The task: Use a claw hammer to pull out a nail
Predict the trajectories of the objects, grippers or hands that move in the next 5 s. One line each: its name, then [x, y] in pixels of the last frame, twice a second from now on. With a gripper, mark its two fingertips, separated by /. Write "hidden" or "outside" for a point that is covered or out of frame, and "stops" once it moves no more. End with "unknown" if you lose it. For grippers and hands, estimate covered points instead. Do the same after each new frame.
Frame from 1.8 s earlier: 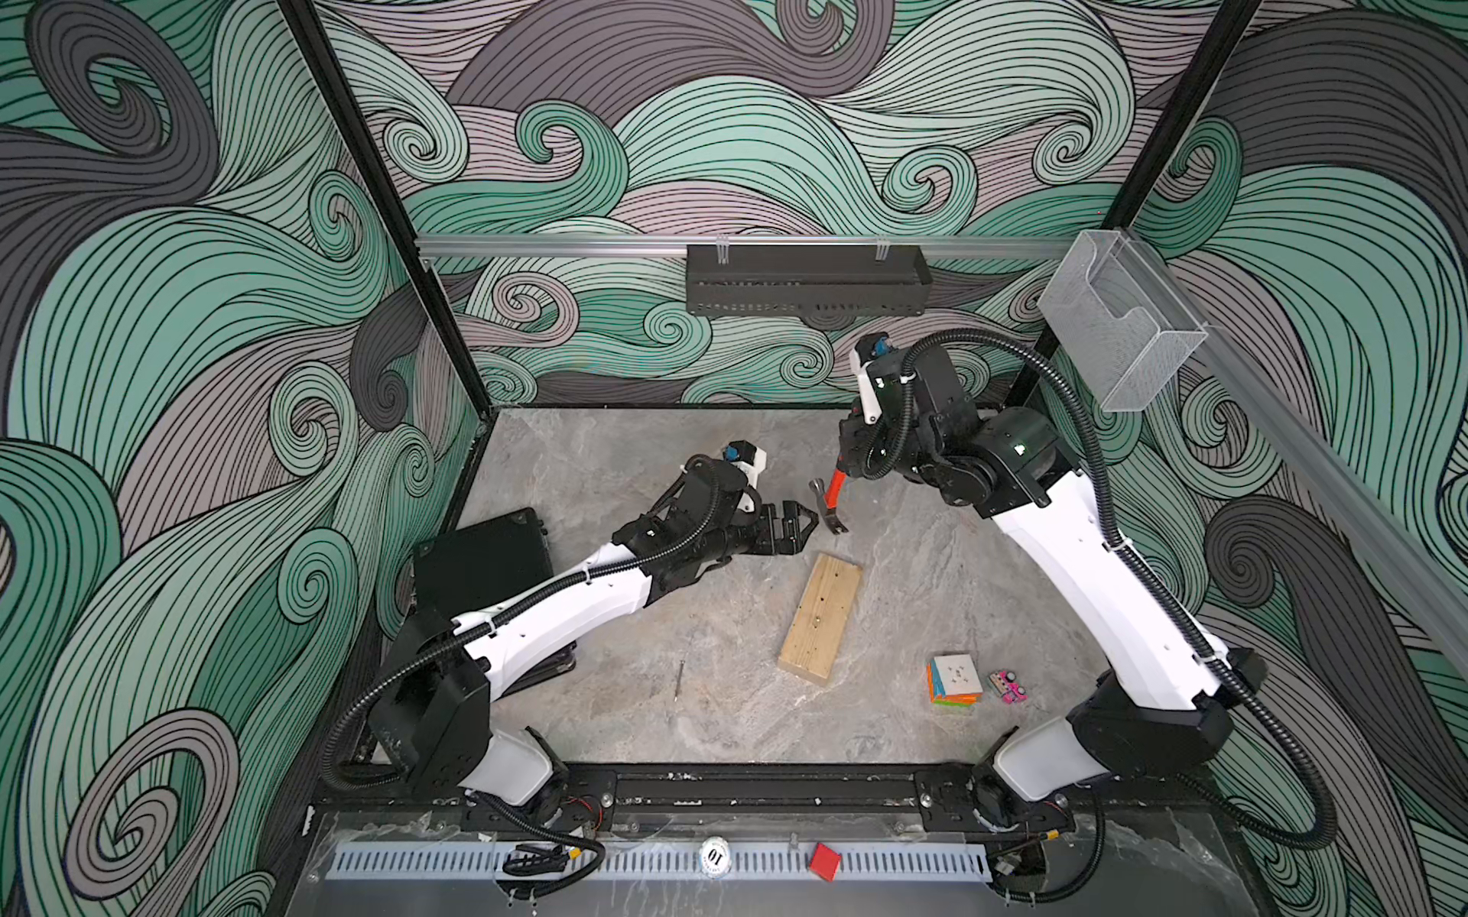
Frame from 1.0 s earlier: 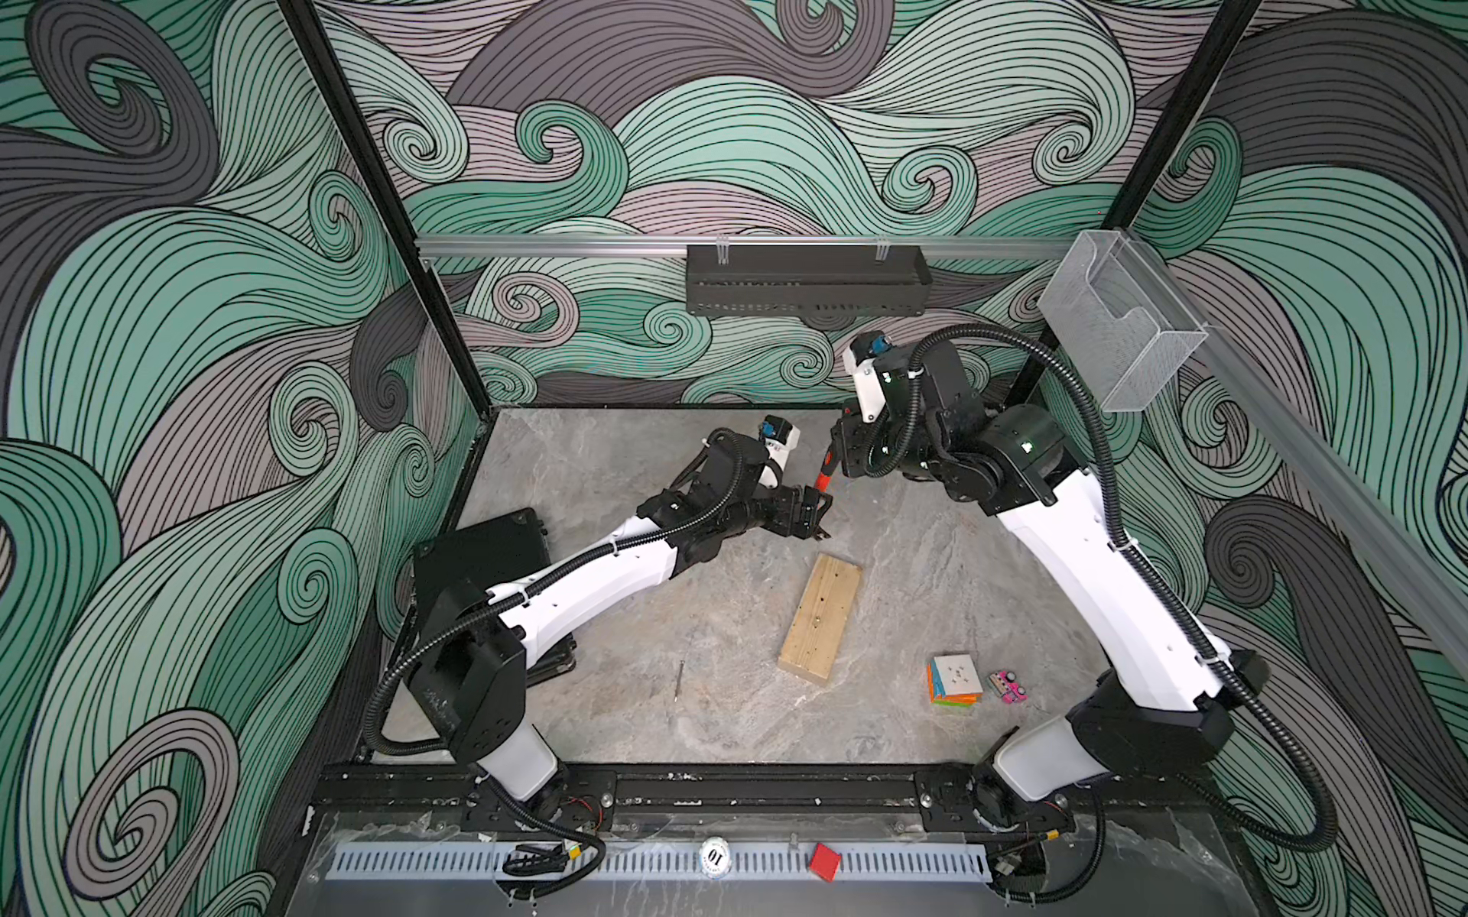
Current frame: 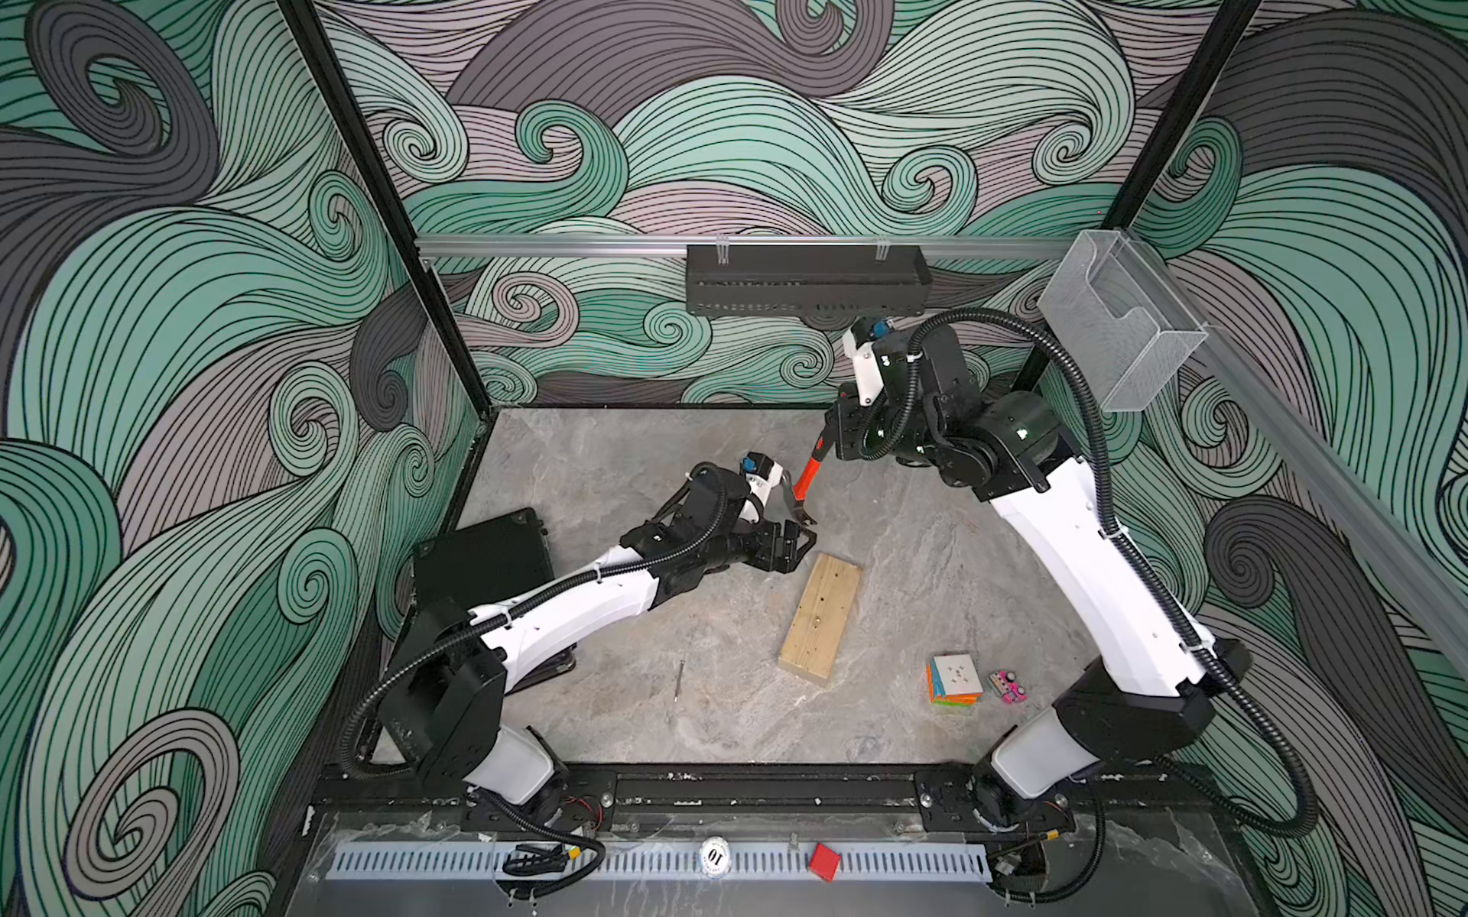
robot's left gripper: [771, 525]/[813, 537] [795, 525]/[821, 532] [803, 527]/[819, 531] [814, 526]/[817, 527] [815, 525]/[816, 525] [821, 524]/[822, 524] [835, 524]/[836, 525] [833, 525]/[835, 525] [810, 532]/[811, 532] [760, 563]/[761, 563] [721, 601]/[723, 602]

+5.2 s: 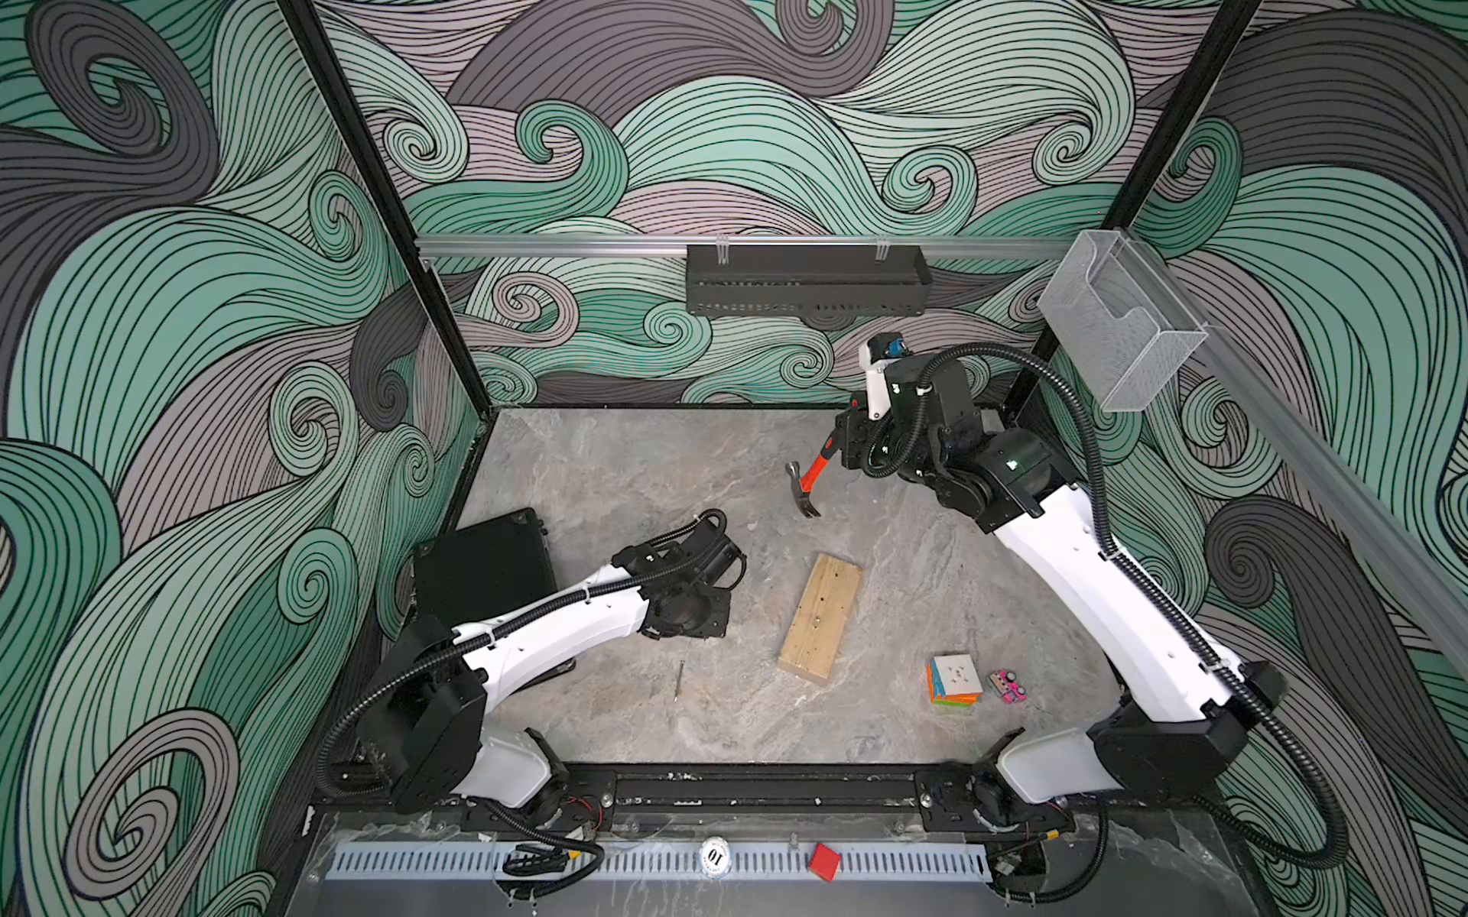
robot's left gripper: [709, 621]/[710, 621] [698, 641]/[699, 641] [701, 650]/[702, 650] [700, 654]/[701, 654] [703, 660]/[704, 660] [699, 675]/[701, 675] stops

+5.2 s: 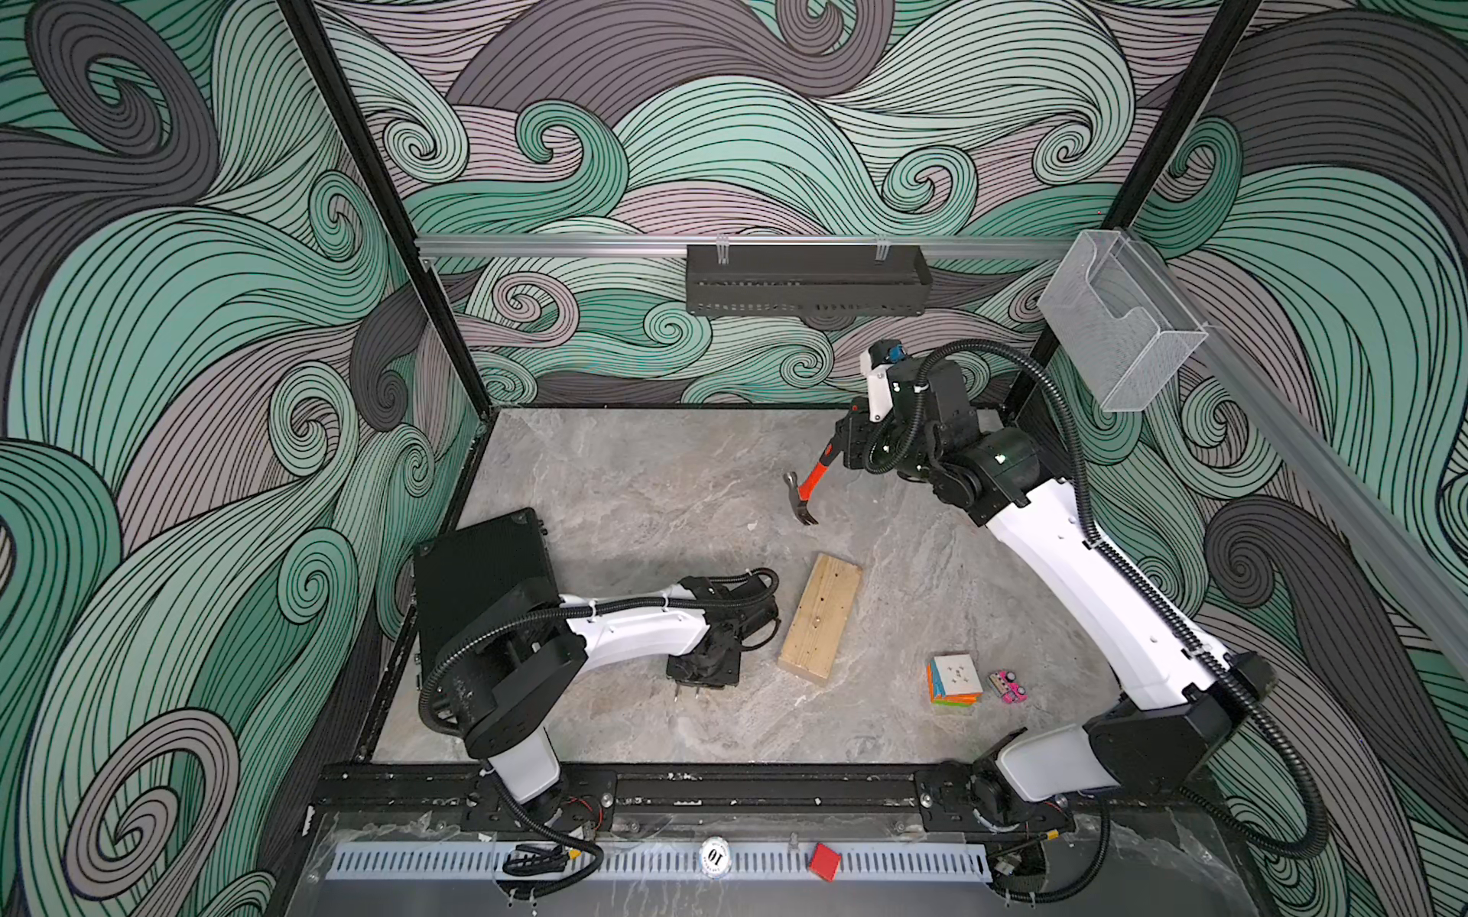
claw hammer with orange and black handle: [814, 479] [814, 481] [816, 481] [824, 485] [851, 497] [879, 514] [904, 538] [904, 553] [873, 549] [857, 539] [857, 529]
robot's left gripper: [698, 677]/[711, 679] [702, 659]/[729, 662] [704, 621]/[753, 626] [708, 595]/[760, 598] [724, 597]/[773, 602] [746, 593]/[794, 602] [761, 588]/[807, 596] [778, 584]/[822, 591] [773, 590]/[817, 595] [756, 593]/[801, 596] [744, 609]/[789, 613]
robot's right gripper: [839, 426]/[851, 425] [840, 428]/[851, 427] [842, 427]/[853, 427] [844, 427]/[856, 427] [870, 434]/[882, 434] [904, 455]/[916, 456] [928, 486]/[941, 487] [925, 496]/[938, 498] [897, 495]/[908, 497] [873, 487]/[884, 489] [882, 476]/[893, 477]

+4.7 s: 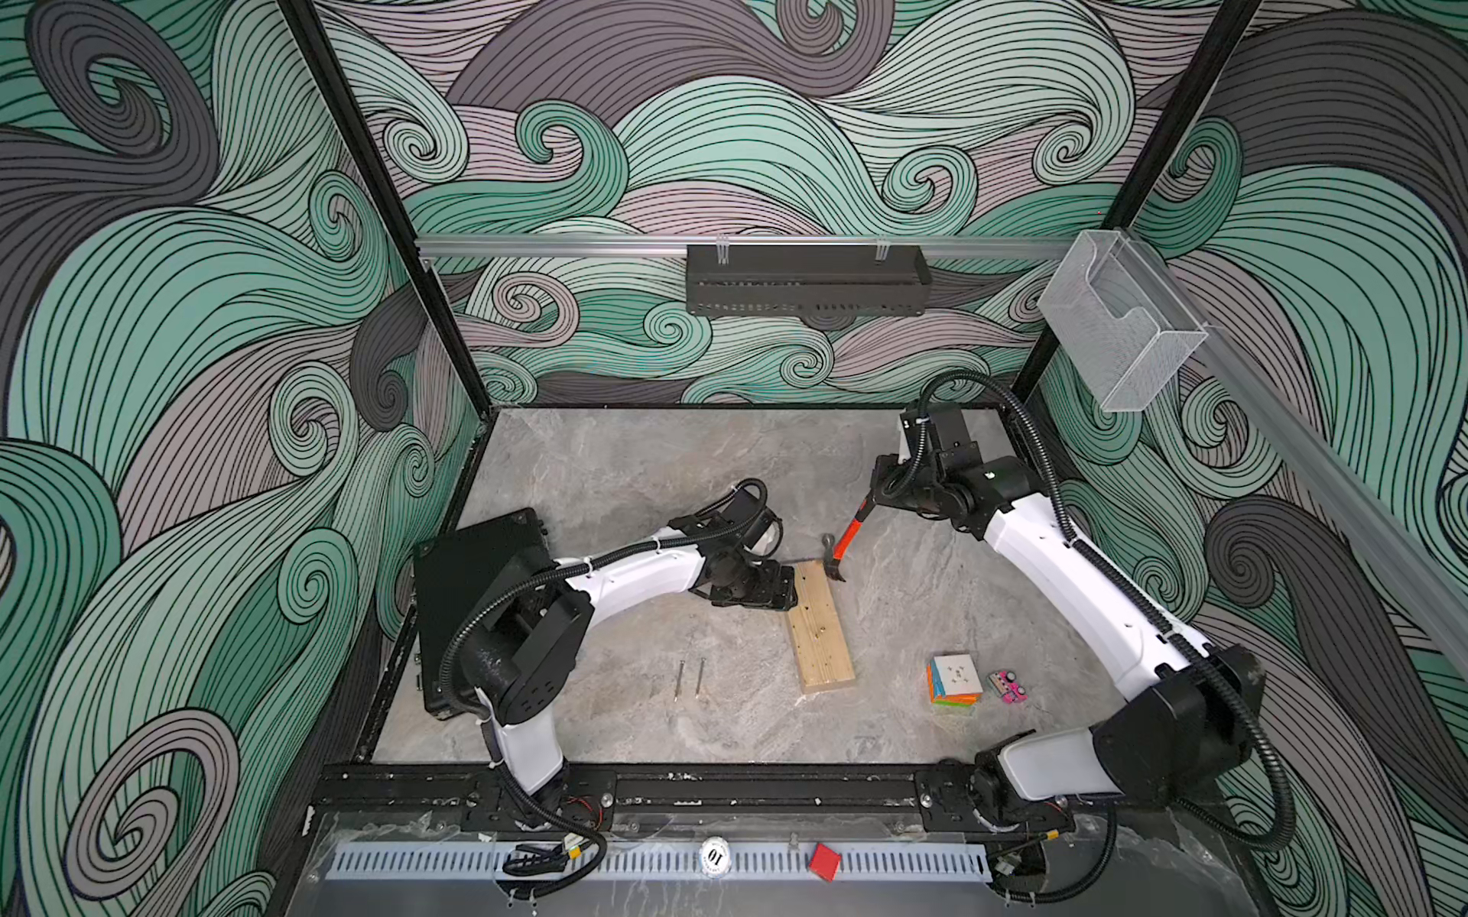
claw hammer with orange and black handle: [851, 534] [859, 525] [854, 525] [852, 532] [850, 535] [849, 536] [849, 536] [847, 536] [844, 536] [832, 536] [822, 545]
robot's left gripper: [750, 599]/[795, 602] [739, 622]/[784, 625] [748, 645]/[794, 650] [752, 661]/[798, 668] [750, 662]/[796, 670] [749, 660]/[796, 668] [749, 658]/[795, 667] [745, 652]/[791, 660] [744, 644]/[791, 654] [756, 649]/[802, 658] [762, 650]/[807, 660]

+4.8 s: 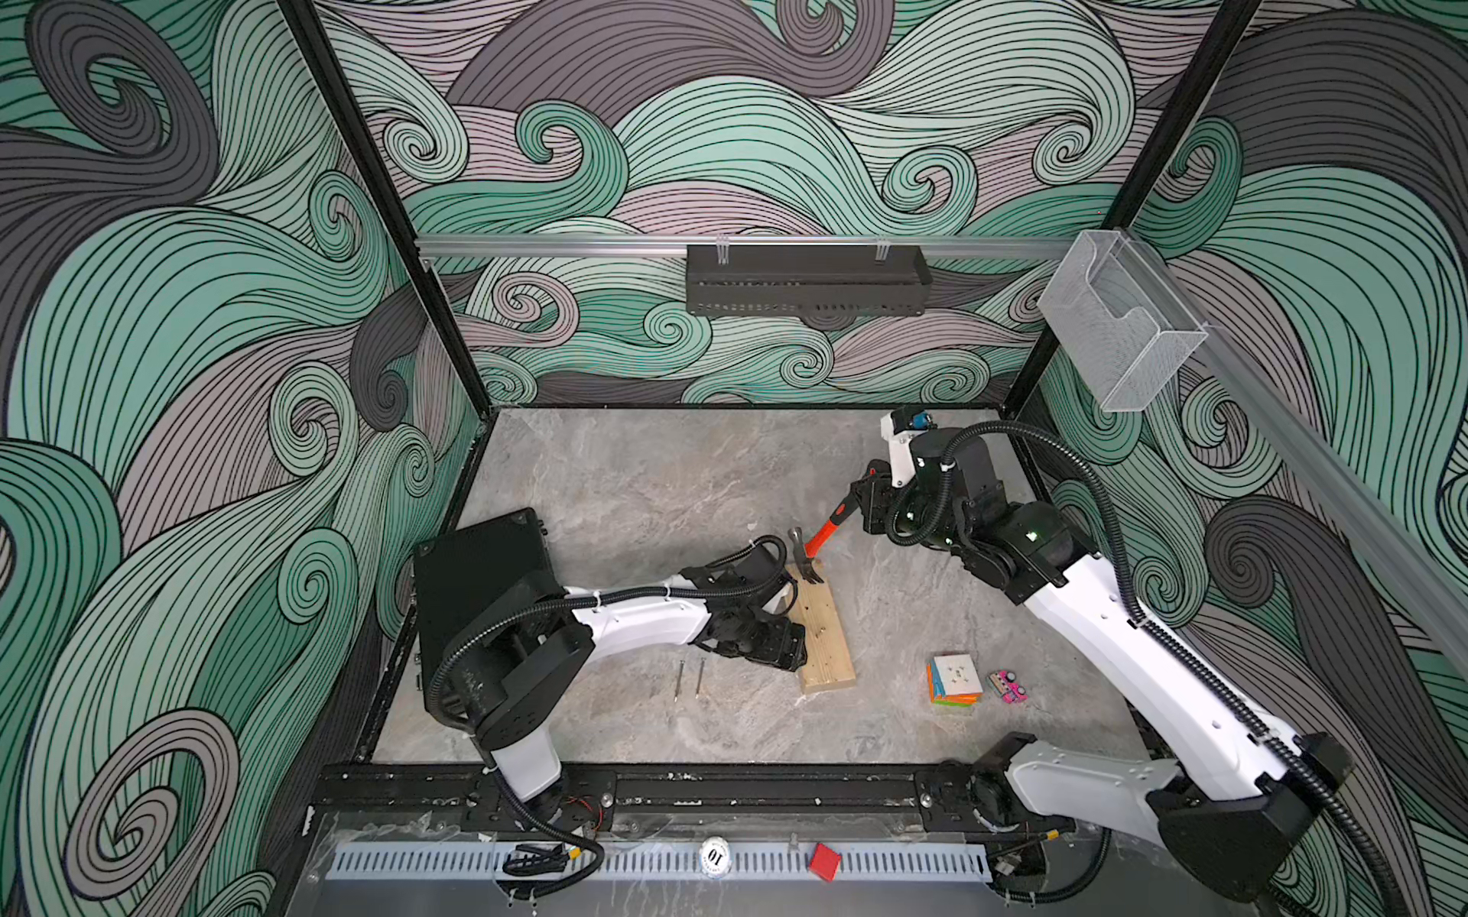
claw hammer with orange and black handle: [821, 539] [823, 557] [823, 570] [823, 578] stops
robot's right gripper: [854, 487]/[865, 487] [857, 508]/[868, 508] [854, 531]/[865, 531] [854, 527]/[865, 527] [853, 529]/[864, 528] [855, 533]/[866, 532] [847, 540]/[858, 538] [848, 546]/[860, 544] stops

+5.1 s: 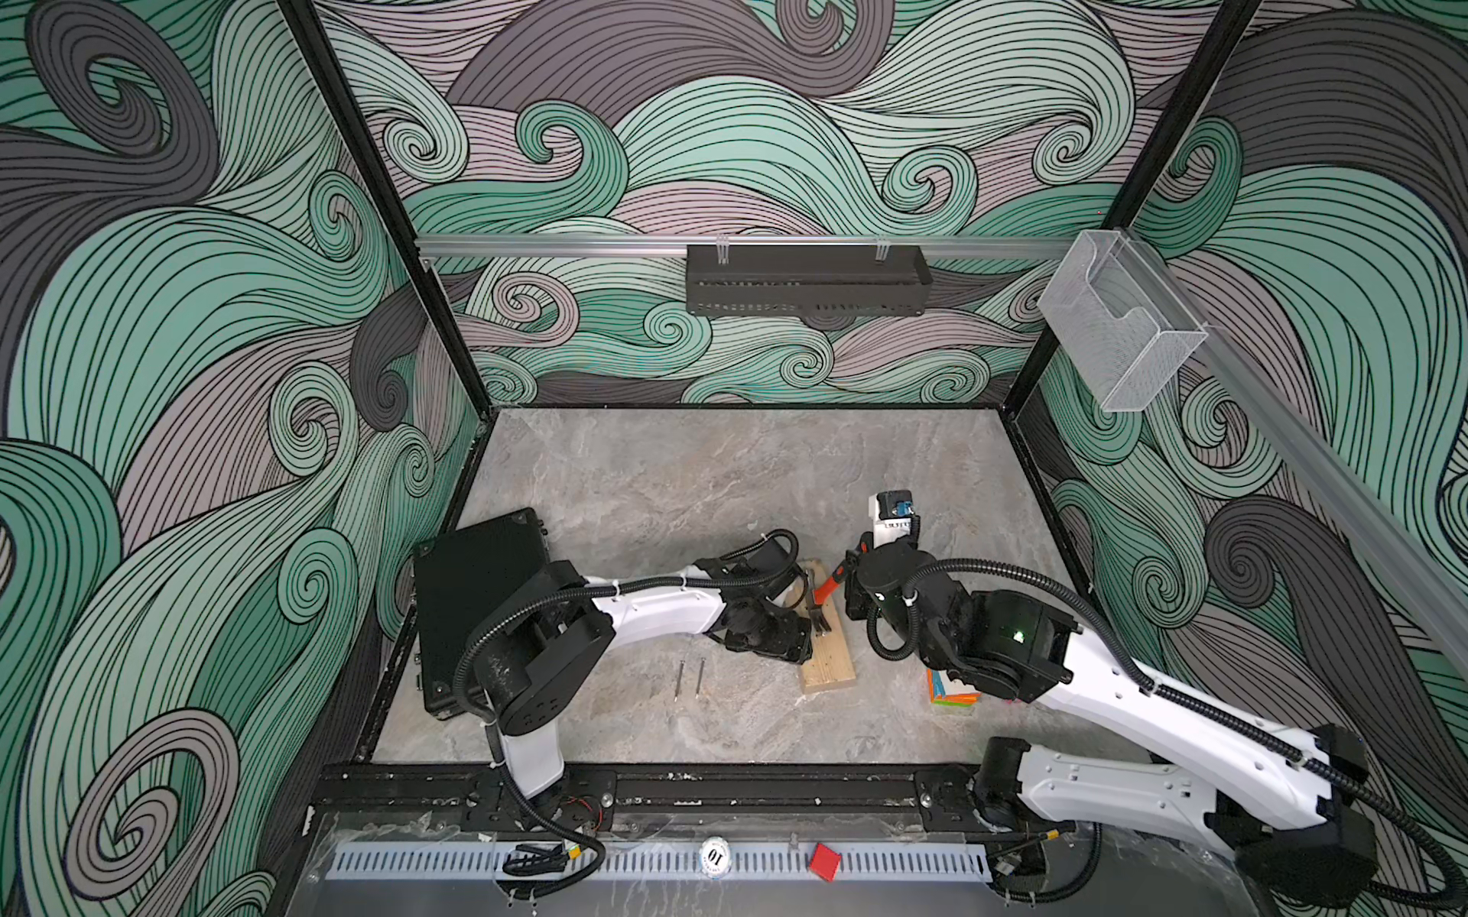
claw hammer with orange and black handle: [826, 589] [826, 589] [828, 591] [828, 593] [828, 598] [828, 598] [828, 598] [826, 596] [826, 592] [825, 579] [822, 551]
metal nail: [819, 633] [819, 633] [819, 633] [819, 633] [819, 633] [819, 633] [821, 635] [823, 635] [824, 635] [826, 628] [826, 603]
robot's right gripper: [849, 555]/[861, 554] [850, 555]/[863, 554] [850, 559]/[863, 559] [851, 563]/[863, 563] [851, 569]/[863, 568] [851, 560]/[863, 559] [846, 547]/[859, 546] [844, 540]/[857, 539] [840, 535]/[853, 534] [835, 519]/[848, 517] [826, 489]/[839, 486]

